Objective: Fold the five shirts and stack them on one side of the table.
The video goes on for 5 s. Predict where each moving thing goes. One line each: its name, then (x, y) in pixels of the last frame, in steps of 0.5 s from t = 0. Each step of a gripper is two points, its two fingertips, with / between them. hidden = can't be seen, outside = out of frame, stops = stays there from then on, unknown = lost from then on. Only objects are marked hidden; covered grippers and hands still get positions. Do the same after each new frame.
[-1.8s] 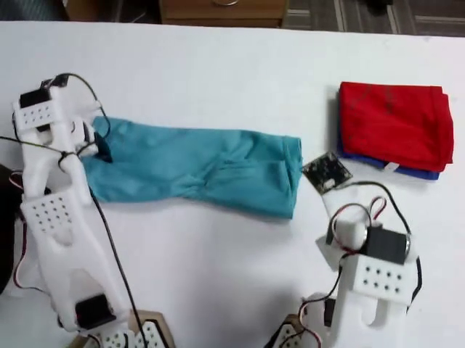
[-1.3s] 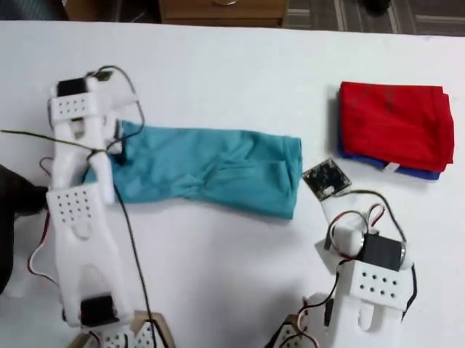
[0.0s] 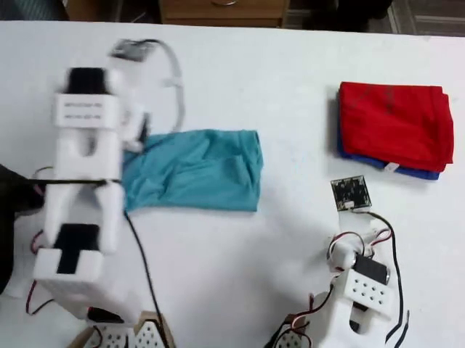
teal shirt: (182, 170) (196, 169) (210, 169) (215, 169) stops
left gripper: (137, 145)/(131, 144) (189, 147)/(183, 145) (241, 150)/(236, 147) (260, 159)/(253, 152) (256, 173)/(246, 159) (267, 178)/(254, 162) (267, 194)/(256, 178) (268, 195)/(262, 189) (267, 196)/(261, 189) (258, 220)/(254, 189) (219, 206)/(212, 181)

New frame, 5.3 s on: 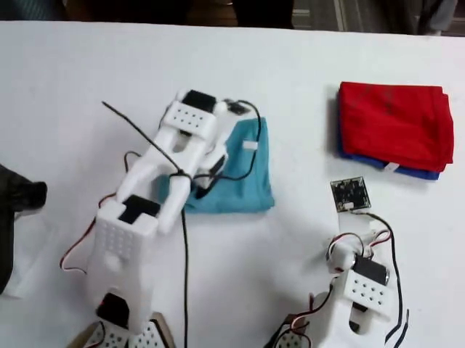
teal shirt: (215, 169) (215, 169) (215, 169) (215, 170) (215, 170) (215, 170) (215, 170) (214, 170) (214, 171) (307, 118) (365, 109)
left gripper: (196, 198)/(187, 176) (188, 201)/(178, 184) (179, 204)/(170, 192) (172, 207)/(163, 198) (172, 207)/(163, 198) (155, 190)/(143, 185) (129, 181)/(115, 179) (124, 179)/(109, 178) stops
right gripper: (331, 254)/(339, 252) (303, 213)/(311, 211) (274, 172)/(283, 169) (252, 138)/(262, 135) (262, 133)/(270, 131) (263, 131)/(277, 128) (243, 161)/(263, 149) (242, 165)/(257, 156) (245, 164)/(253, 159) (314, 106)/(321, 104) (385, 104)/(392, 104)

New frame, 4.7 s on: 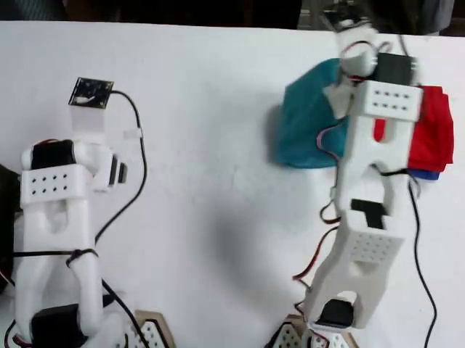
teal shirt: (334, 116) (385, 105) (400, 111) (403, 114) stops
black shirt with white print: (7, 220) (7, 220) (7, 220) (7, 220) (7, 220) (7, 220) (7, 220) (7, 220) (7, 216) (9, 203) (19, 202)
white shirt: hidden hidden hidden hidden (22, 249) (22, 249) (22, 249) (22, 249) (22, 247) (23, 238) (31, 230)
left gripper: (123, 178)/(109, 177) (123, 178)/(109, 177) (123, 178)/(109, 177) (124, 181)/(110, 179) (64, 185)/(49, 187) (23, 204)/(8, 210) outside (10, 217)/(0, 229) (8, 217)/(0, 224) (8, 201)/(2, 203) (33, 179)/(15, 181)
right gripper: (341, 106)/(349, 105) (414, 103)/(421, 103) (431, 115)/(438, 115) (439, 115)/(450, 116) (441, 107)/(454, 108) (383, 105)/(397, 105) (338, 178)/(350, 174) (303, 226)/(314, 219) (294, 242)/(305, 234) (291, 243)/(302, 236) (287, 247)/(298, 240)

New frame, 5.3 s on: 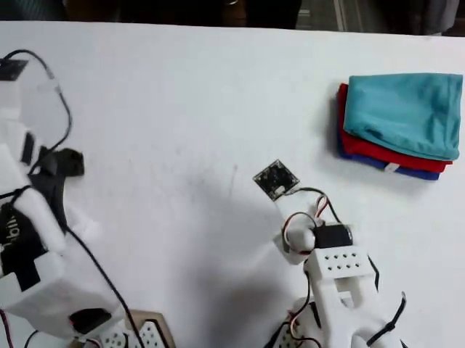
black shirt with white print: (25, 202) (25, 202) (25, 202) (25, 200) (22, 189) (45, 154) (138, 142) (147, 158) (153, 167) stops
white shirt: (35, 225) (35, 225) (35, 225) (35, 225) (35, 225) (31, 217) (28, 214) stops
left gripper: (48, 165)/(22, 167) outside outside outside outside (57, 130)/(49, 132) (149, 130)/(142, 128) (147, 145)/(131, 143) (113, 181)/(92, 182) (40, 242)/(25, 248) (7, 270)/(0, 279)

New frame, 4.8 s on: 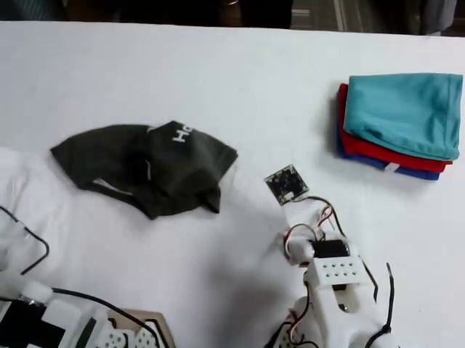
black shirt with white print: (153, 167) (153, 167) (153, 167) (153, 167) (152, 167) (149, 166) (139, 162) (128, 160) (121, 162) (124, 158) (166, 135)
left gripper: (7, 270)/(0, 279) outside (55, 215)/(44, 216) (148, 190)/(133, 179) (181, 193)/(167, 182) (163, 161)/(157, 157) (111, 134)/(104, 133) (53, 129)/(47, 130) (38, 131)/(32, 133) (34, 128)/(28, 130) (72, 104)/(65, 104)
right gripper: (288, 246)/(299, 241) (288, 246)/(299, 241) (288, 246)/(299, 241) (288, 246)/(299, 241) (288, 246)/(299, 241) (288, 241)/(298, 236) (263, 225)/(276, 219) (213, 212)/(227, 204) (175, 210)/(185, 203) (158, 197)/(165, 191) (228, 137)/(235, 132)

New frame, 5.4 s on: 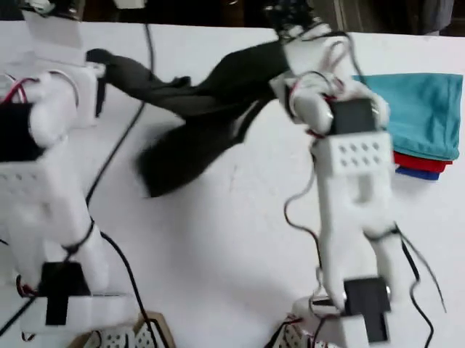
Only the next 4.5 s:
black shirt with white print: (199, 116) (219, 125) (227, 154) (217, 176) (211, 189) (211, 192) (211, 194) stops
left gripper: (102, 84)/(95, 83) (91, 102)/(85, 101) (96, 141)/(88, 143) (105, 171)/(91, 173) (109, 190)/(92, 192) (105, 195)/(92, 195) (102, 199)/(92, 198) (91, 203)/(84, 201) (85, 201)/(70, 198) (116, 205)/(98, 195)
right gripper: (283, 88)/(291, 85) (297, 101)/(304, 98) (286, 136)/(294, 131) (275, 191)/(288, 183) (270, 230)/(285, 220) (272, 243)/(286, 234) (275, 257)/(287, 248) (276, 265)/(288, 257) stops

